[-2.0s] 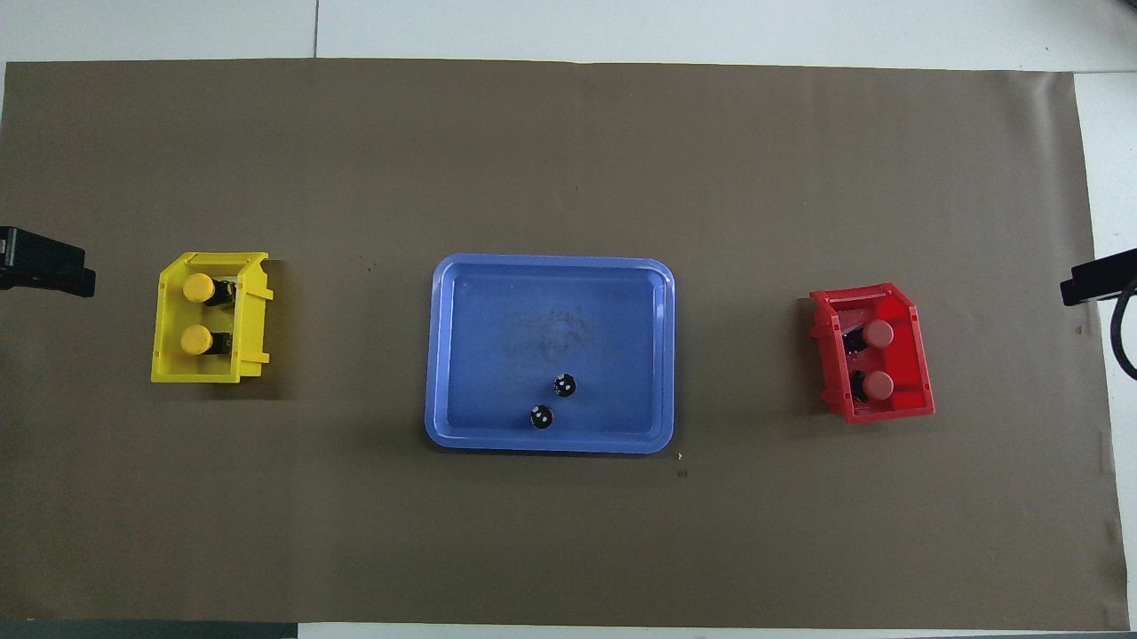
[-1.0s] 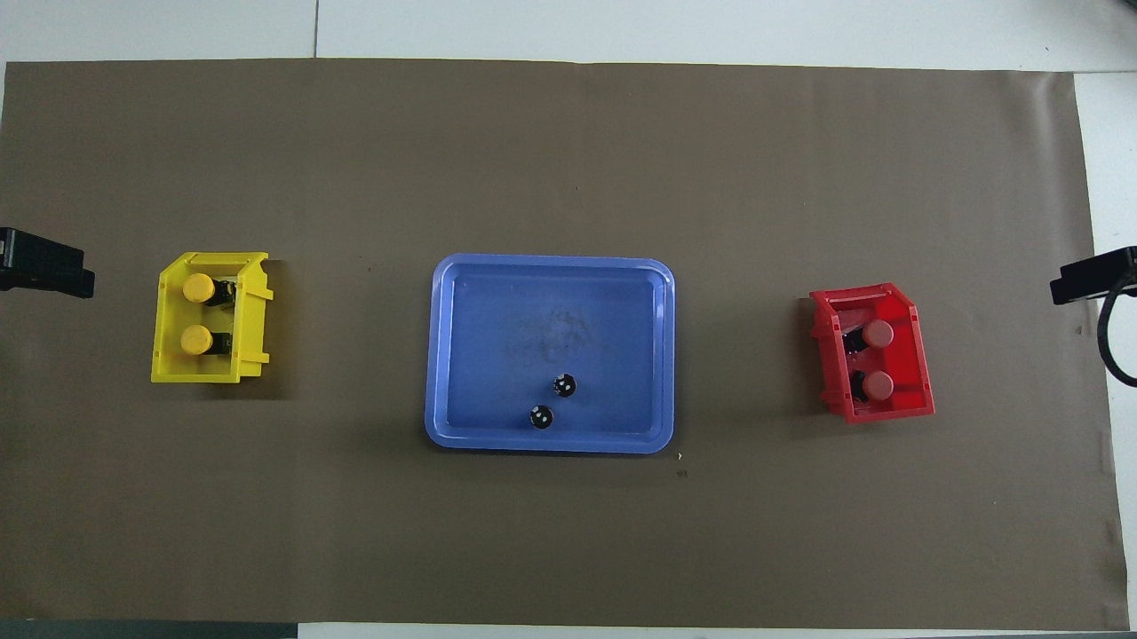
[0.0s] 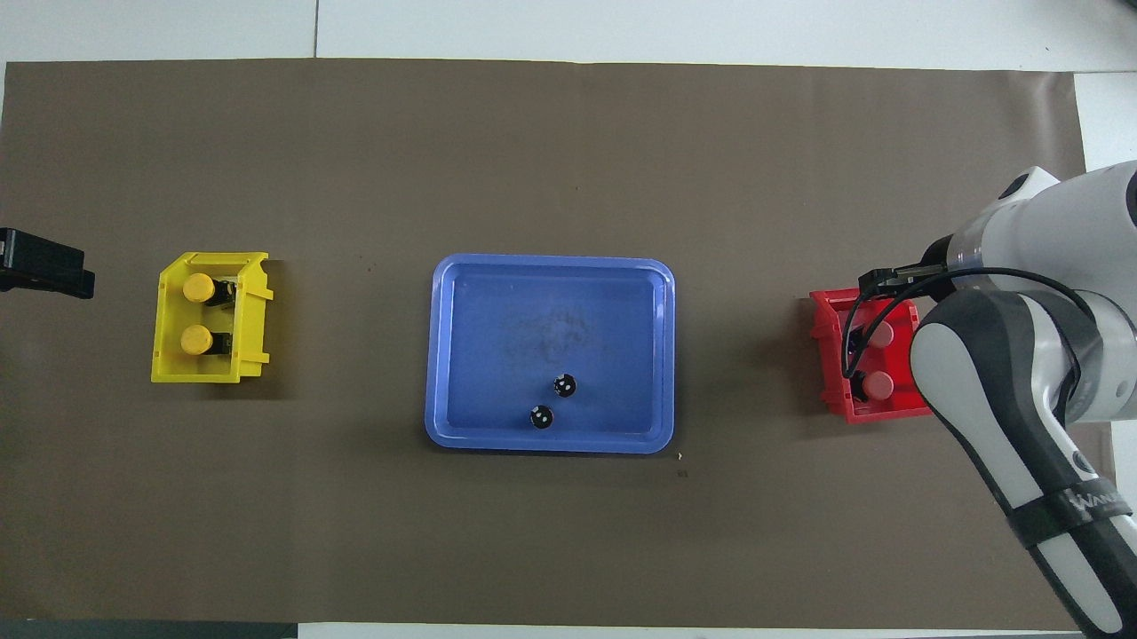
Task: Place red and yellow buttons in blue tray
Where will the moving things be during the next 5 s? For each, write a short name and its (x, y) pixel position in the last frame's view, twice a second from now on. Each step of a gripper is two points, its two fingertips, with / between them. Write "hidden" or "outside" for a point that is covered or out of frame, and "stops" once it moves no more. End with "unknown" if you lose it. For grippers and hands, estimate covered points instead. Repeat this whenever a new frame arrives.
red push button: (870, 335) (870, 335) (870, 335) (870, 335) (871, 335) (883, 325) (806, 266) (631, 298) hidden hidden (572, 325)
robot's left gripper: (79, 284)/outside (80, 284)/outside (80, 284)/outside (67, 283)/outside (43, 281)/outside (45, 282)/outside (67, 256)/outside (141, 248)/(71, 261) (195, 255)/(138, 267) (207, 270)/(152, 282) (221, 278)/(168, 289)
robot's right gripper: (916, 286)/(869, 290) (897, 306)/(854, 310) (892, 314)/(851, 317) (890, 320)/(849, 324) (893, 327)/(854, 331) (895, 322)/(866, 325) (825, 254)/(791, 254) (633, 299)/(602, 295) (589, 321)/(560, 317) (595, 318)/(553, 312) (773, 253)/(705, 250)

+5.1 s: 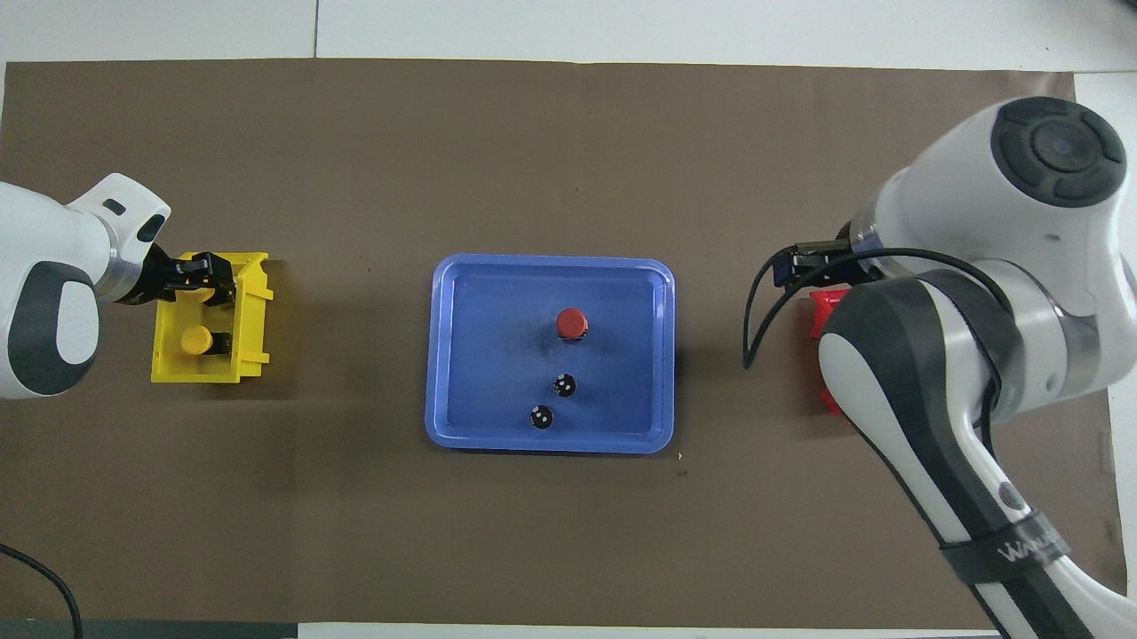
red push button: hidden (872, 385) (872, 385) (872, 385) (872, 385) (872, 385) (833, 370) (745, 335) (663, 307) (634, 318) (631, 325)
yellow push button: (208, 289) (208, 289) (206, 286) (191, 255) (314, 250) hidden hidden hidden (517, 323) stops
robot's left gripper: (222, 280)/(169, 291) (221, 284)/(171, 294) (209, 285)/(181, 292) (193, 243)/(161, 254) (443, 269)/(416, 284) (520, 319)/(493, 333) (528, 315)/(500, 331) (511, 304)/(448, 335) (266, 270)/(187, 284) (185, 306)/(124, 313) (202, 321)/(145, 327)
robot's right gripper: (847, 271)/(778, 272) (931, 354)/(872, 362) (916, 360)/(863, 369) (906, 363)/(857, 371) (902, 371)/(855, 380) (900, 376)/(864, 382) (901, 367)/(873, 373) (852, 294)/(818, 296) (676, 301)/(644, 298) (659, 306)/(630, 303) (653, 323)/(619, 320)

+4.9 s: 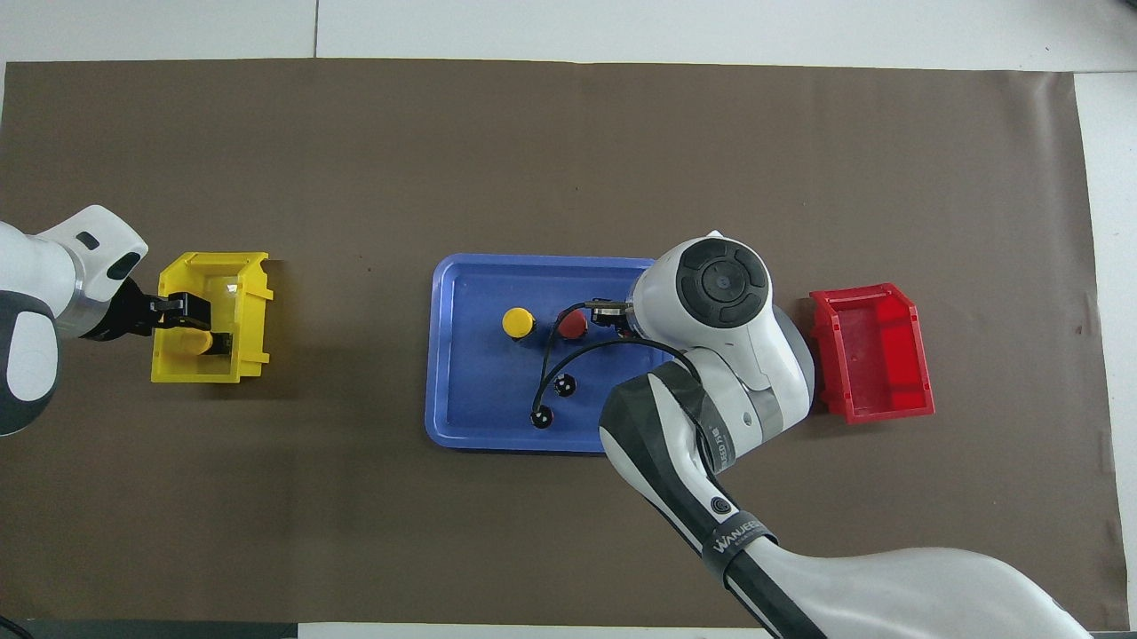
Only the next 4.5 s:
yellow push button: (204, 341) (204, 341) (204, 341) (204, 341) (173, 318) (320, 295) (442, 305) (470, 315) stops
robot's left gripper: (200, 319)/(144, 325) (210, 326)/(154, 331) (218, 329)/(164, 334) (209, 330)/(179, 334) (178, 315)/(145, 320) (309, 265)/(277, 278) (471, 291)/(444, 304) (478, 301)/(450, 314) (466, 277)/(403, 306) (221, 232)/(133, 258)
robot's right gripper: (653, 322)/(622, 319) (725, 271)/(656, 260) (1021, 236)/(921, 227) outside/(1078, 278) outside/(1087, 298) outside/(1082, 300) stops

